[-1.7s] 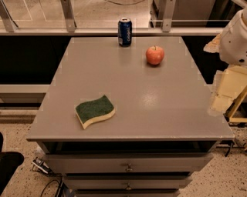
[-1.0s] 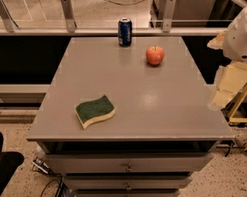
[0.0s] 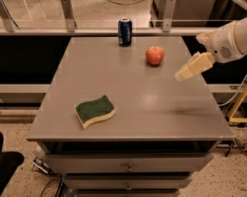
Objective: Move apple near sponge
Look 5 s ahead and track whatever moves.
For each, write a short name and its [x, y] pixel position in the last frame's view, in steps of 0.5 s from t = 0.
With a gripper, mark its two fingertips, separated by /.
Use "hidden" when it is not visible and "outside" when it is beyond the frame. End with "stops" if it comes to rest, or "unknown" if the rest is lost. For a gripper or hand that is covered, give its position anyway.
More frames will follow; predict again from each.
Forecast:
red apple: [155, 55] [155, 55] [155, 55] [155, 55] [155, 55] [155, 55] [155, 55] [156, 54] [156, 53] [156, 53] [155, 50]
robot gripper with cream fingers: [178, 77]/[197, 37] [171, 69]/[194, 33] [163, 62]/[190, 28] [154, 66]/[180, 37] [148, 69]/[175, 43] [146, 69]/[172, 48] [146, 66]/[171, 49] [149, 59]/[164, 49] [149, 58]/[160, 50] [149, 58]/[159, 50] [148, 56]/[158, 47]

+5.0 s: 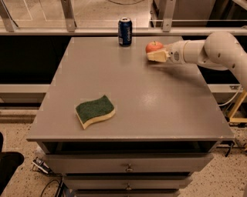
red apple: [155, 50] [164, 46] [171, 55] [172, 71] [164, 90] [149, 104] [141, 111] [137, 114] stops
robot gripper with cream fingers: [148, 56]/[158, 47] [158, 52]/[168, 43] [165, 62]/[174, 51] [166, 79]/[175, 66] [158, 100]/[167, 85] [143, 115]/[153, 97] [135, 124]/[145, 105] [131, 128]/[140, 108] [130, 128]/[141, 108] [131, 133]/[143, 106] [131, 145]/[149, 102]

